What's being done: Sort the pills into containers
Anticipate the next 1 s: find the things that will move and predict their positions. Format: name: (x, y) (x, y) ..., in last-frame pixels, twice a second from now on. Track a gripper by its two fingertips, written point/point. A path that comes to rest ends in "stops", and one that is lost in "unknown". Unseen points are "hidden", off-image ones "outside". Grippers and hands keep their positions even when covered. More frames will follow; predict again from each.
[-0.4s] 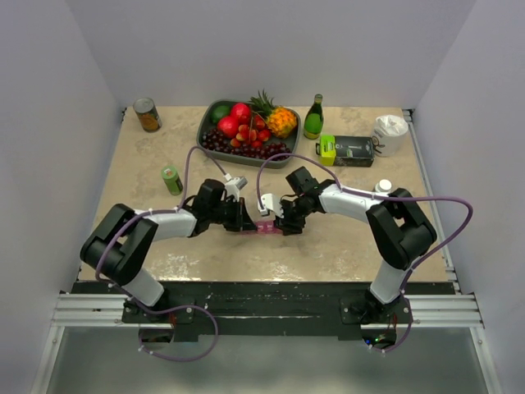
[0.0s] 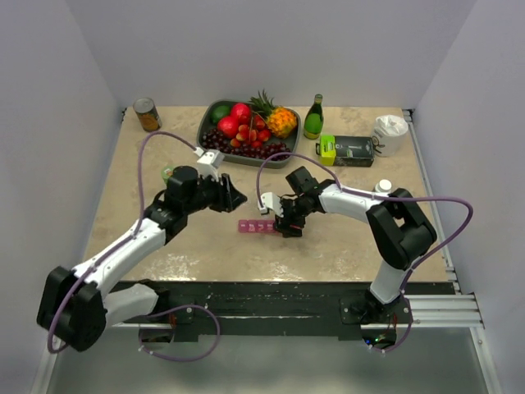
robot's left gripper: (236, 195)/(246, 198) (189, 167)/(217, 177) (183, 172)/(212, 183)
robot's right gripper: (284, 236)/(283, 219) (289, 197)/(297, 169) (331, 149)/(360, 131)

